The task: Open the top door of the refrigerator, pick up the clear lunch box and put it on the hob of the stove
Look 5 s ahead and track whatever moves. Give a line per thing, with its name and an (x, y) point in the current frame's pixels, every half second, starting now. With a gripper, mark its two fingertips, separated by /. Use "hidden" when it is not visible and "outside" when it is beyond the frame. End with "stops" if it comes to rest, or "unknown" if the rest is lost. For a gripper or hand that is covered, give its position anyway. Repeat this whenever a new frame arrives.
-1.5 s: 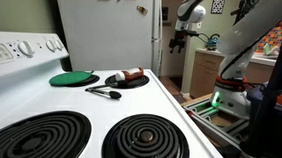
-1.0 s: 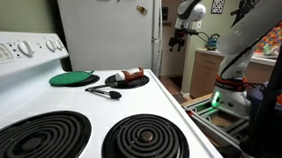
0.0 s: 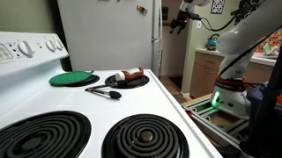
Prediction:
white freezer door: (156, 19) (156, 19) (156, 19) (156, 19) (156, 19) (156, 19) (156, 19) (157, 19) (160, 19) (164, 19) (167, 19)
gripper: (178, 34)/(171, 34) (176, 31)/(169, 31) (171, 27)/(164, 27) (171, 29)/(164, 29) (170, 30)/(162, 29) (169, 31)/(161, 30) (169, 32)/(161, 32) (169, 32)/(162, 32) (173, 32)/(165, 32) (185, 31)/(177, 32) (194, 26)/(185, 28)

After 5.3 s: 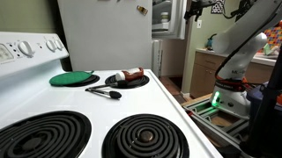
white freezer door: (168, 19) (168, 19) (168, 19) (168, 19) (170, 19) (172, 19) stops
gripper: (195, 21)/(187, 24) (194, 17)/(185, 20) (191, 8)/(182, 10) (187, 6)/(178, 8) (191, 7)/(181, 9) (199, 5)/(189, 9) (208, 1)/(196, 6) (207, 1)/(195, 4) outside outside outside

